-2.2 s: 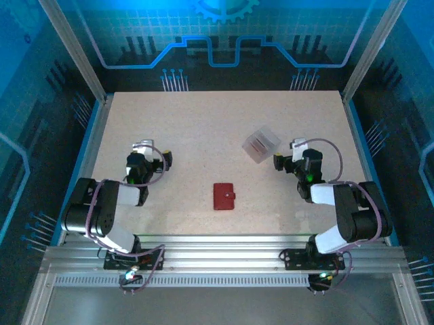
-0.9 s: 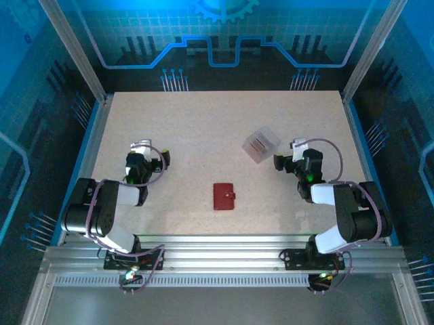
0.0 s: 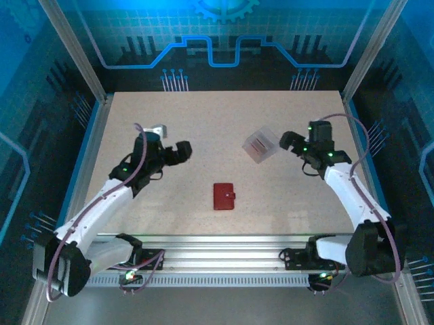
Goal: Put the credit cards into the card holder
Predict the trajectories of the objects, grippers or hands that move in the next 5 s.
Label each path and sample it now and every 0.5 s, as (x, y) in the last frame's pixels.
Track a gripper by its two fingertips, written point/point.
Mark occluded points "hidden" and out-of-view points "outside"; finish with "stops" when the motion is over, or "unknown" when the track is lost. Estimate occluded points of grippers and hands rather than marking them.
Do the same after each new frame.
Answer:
robot's left gripper: (165, 150)/(187, 146) (211, 179)/(215, 177) (216, 187)/(217, 187) (216, 190)/(217, 190) (217, 190)/(218, 190) (218, 191)/(218, 190) (219, 190)/(219, 190) stops
robot's right gripper: (286, 140)/(307, 150) (237, 179)/(248, 177) (225, 193)/(231, 191) (224, 197)/(233, 194) (224, 198)/(233, 195) (228, 196)/(229, 195) (234, 192)/(235, 192) (250, 196)/(258, 197) (236, 183)/(237, 183) (238, 193)/(242, 194) (233, 195)/(241, 196)

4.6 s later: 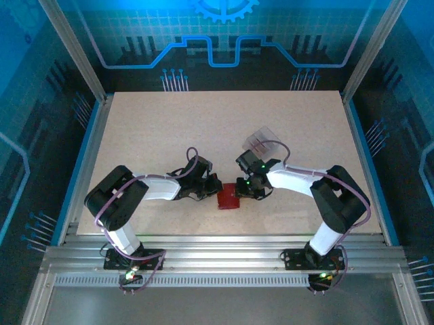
red leather card holder: (229, 196) (229, 196) (229, 195) (232, 193) (236, 191) (239, 188) (232, 189) (228, 190) (230, 190) (233, 191) (235, 191)
robot's left gripper: (221, 190)/(221, 189) (221, 190)/(221, 190) (221, 190)/(222, 190) (222, 190)/(222, 190) (216, 196)/(221, 194) (201, 199)/(206, 197) (191, 203)/(197, 200) (187, 202)/(193, 198) (196, 192)/(199, 190) (209, 190)/(209, 190) (214, 190)/(214, 190)
robot's right gripper: (238, 195)/(245, 195) (233, 195)/(241, 196) (233, 193)/(238, 193) (229, 190)/(230, 190) (247, 186)/(247, 186) (234, 184)/(234, 184) (218, 190)/(220, 189) (209, 196)/(218, 194) (215, 194)/(215, 194) (219, 194)/(219, 194) (223, 188)/(224, 188)

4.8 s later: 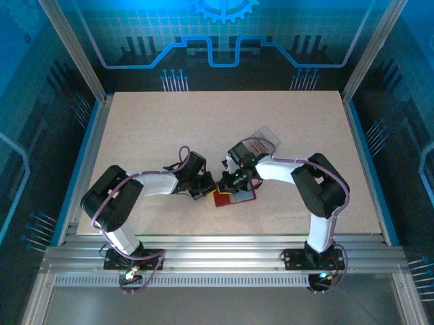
robot's left gripper: (214, 190)/(215, 190) (214, 190)/(214, 190) (214, 190)/(214, 190) (214, 190)/(214, 190) (214, 190)/(215, 190) (217, 189)/(218, 189) (216, 190)/(217, 190) (208, 186)/(212, 184) (216, 195)/(223, 193) stops
robot's right gripper: (220, 192)/(220, 192) (232, 182)/(237, 181) (239, 182)/(246, 179) (240, 182)/(243, 181) (239, 179)/(240, 179) (223, 182)/(227, 181) (221, 183)/(229, 182) (247, 164)/(254, 163) (251, 148)/(259, 145) (249, 146)/(255, 144) (251, 150)/(256, 148)

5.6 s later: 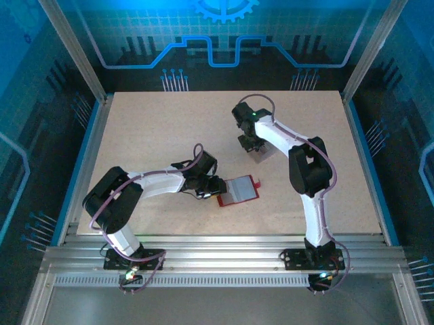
red credit card: hidden hidden hidden hidden hidden hidden hidden (246, 177) (244, 183) (240, 183) (238, 182)
robot's right gripper: (253, 147)/(256, 145) (253, 148)/(256, 147) (255, 145)/(255, 145) (255, 142)/(256, 142) (250, 135)/(250, 135) (249, 159)/(249, 159) (252, 168)/(253, 168) (249, 173)/(249, 173) (246, 180)/(247, 180) (243, 181)/(243, 181) (241, 181)/(242, 181)

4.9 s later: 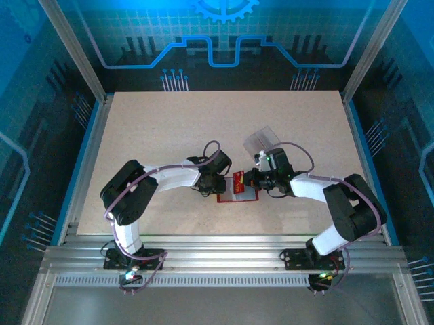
red credit card: (239, 182) (237, 183) (237, 183) (236, 184) (236, 186) (234, 188) (231, 190) (228, 190) stops
robot's right gripper: (242, 180)/(242, 180) (240, 182)/(241, 182) (240, 180)/(240, 180) (239, 182)/(239, 182) (239, 184)/(239, 184) (237, 187)/(238, 187) (234, 188)/(235, 188) (230, 189)/(231, 189) (229, 189)/(232, 191) (228, 189)/(236, 192) (236, 184)/(241, 184)

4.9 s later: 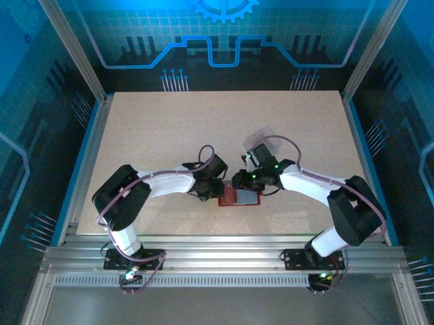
robot's left gripper: (215, 195)/(220, 194) (219, 193)/(223, 192) (220, 197)/(224, 197) (220, 198)/(224, 197) (222, 198)/(227, 198) (219, 201)/(225, 200) (205, 197)/(214, 195) (202, 197)/(212, 194) (214, 196)/(224, 194) stops
robot's right gripper: (234, 185)/(240, 186) (244, 184)/(250, 183) (247, 186)/(252, 185) (249, 186)/(249, 186) (240, 183)/(240, 182) (225, 183)/(228, 182) (217, 185)/(222, 185) (242, 150)/(247, 150) (262, 149)/(268, 148) (264, 149)/(270, 147) (265, 149)/(270, 147)

